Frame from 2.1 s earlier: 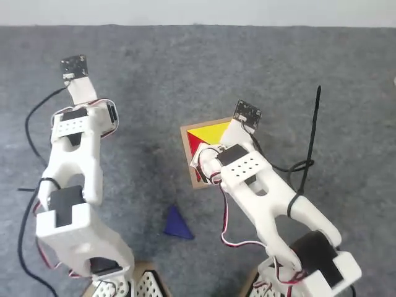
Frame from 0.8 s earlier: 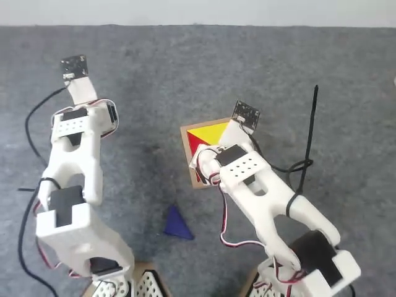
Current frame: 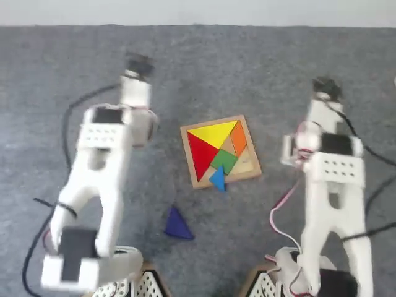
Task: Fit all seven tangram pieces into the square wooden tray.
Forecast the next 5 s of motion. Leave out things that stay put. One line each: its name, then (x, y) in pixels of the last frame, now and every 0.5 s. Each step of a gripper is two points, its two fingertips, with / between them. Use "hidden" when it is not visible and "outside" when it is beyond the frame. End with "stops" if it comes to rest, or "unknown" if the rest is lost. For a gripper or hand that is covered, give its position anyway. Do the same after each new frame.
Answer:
small light blue triangle: (218, 179) (218, 179) (218, 179) (218, 179) (220, 169) hidden hidden hidden hidden hidden (213, 172)
left gripper: (132, 129)/(142, 130) (191, 170)/(199, 176) (195, 174)/(204, 181) (200, 178)/(208, 186) (196, 171)/(205, 179) (209, 171)/(217, 179) (207, 170)/(215, 178) (204, 168)/(213, 176) (201, 165)/(210, 173) (198, 163)/(207, 170) (195, 163)/(204, 170)
right gripper: (302, 156)/(316, 157) (309, 191)/(322, 192) stops

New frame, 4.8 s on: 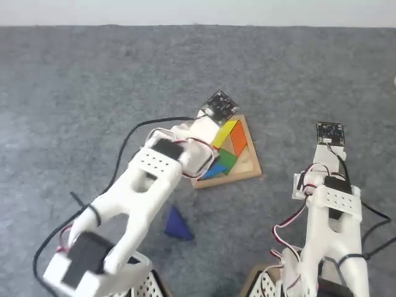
dark purple-blue triangle: (178, 226) (178, 226) (178, 226) (178, 226) (180, 223) (188, 209) (186, 188) (182, 183) (181, 184) (177, 175) (169, 153)
left gripper: (196, 161)/(205, 168) (194, 166)/(203, 173) (192, 170)/(201, 177) (173, 212)/(182, 219) (165, 228)/(171, 241) (172, 210)/(180, 221) (170, 188)/(179, 197) (165, 178)/(174, 186) (171, 184)/(180, 193) (172, 179)/(181, 186) (165, 155)/(176, 159)

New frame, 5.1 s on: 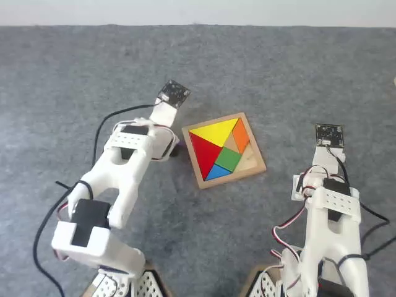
dark purple-blue triangle: (168, 148) (164, 146) (161, 143) (157, 140) (157, 139) (158, 137) (157, 136) (157, 135) (162, 133) (193, 143) (225, 160)
left gripper: (163, 150)/(175, 154) (160, 148)/(171, 152) (156, 146)/(168, 150) (152, 144)/(164, 147) (155, 140)/(166, 145) (158, 136)/(169, 142) (158, 136)/(167, 143) (158, 136)/(166, 143) (163, 133)/(170, 139) (193, 141)/(197, 148) (220, 156)/(219, 164)

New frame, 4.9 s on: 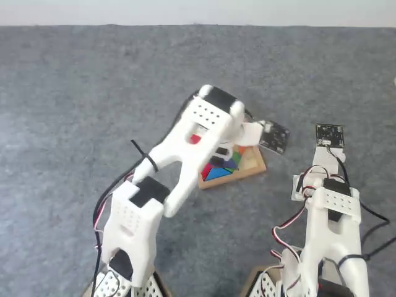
dark purple-blue triangle: (223, 160) (233, 157) (233, 157) (236, 155) (242, 157) (247, 160) stops
left gripper: (218, 157)/(217, 165) (226, 152)/(224, 160) (216, 152)/(216, 160) (215, 145)/(216, 152) (223, 142)/(225, 149) (232, 141)/(235, 147) (230, 121)/(234, 128) (198, 95)/(208, 100) (176, 122)/(186, 125) (153, 150)/(164, 150) (145, 168)/(156, 168)
right gripper: (308, 193)/(321, 194) (308, 193)/(321, 194) (308, 193)/(321, 194) (308, 193)/(321, 194) (308, 193)/(321, 194) (308, 193)/(321, 194) (308, 193)/(321, 195) (306, 194)/(319, 195) (304, 192)/(316, 193) (302, 191)/(314, 191) (301, 190)/(312, 191)

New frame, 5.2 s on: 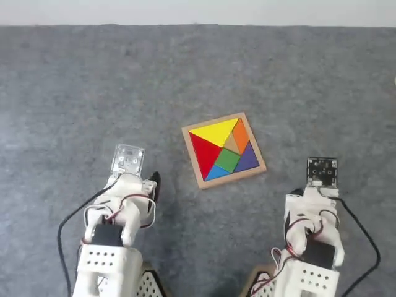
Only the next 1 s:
left gripper: (145, 172)/(157, 173) (145, 178)/(156, 179) (144, 189)/(156, 191)
right gripper: (300, 189)/(311, 191) (297, 207)/(309, 208) (297, 207)/(309, 208)

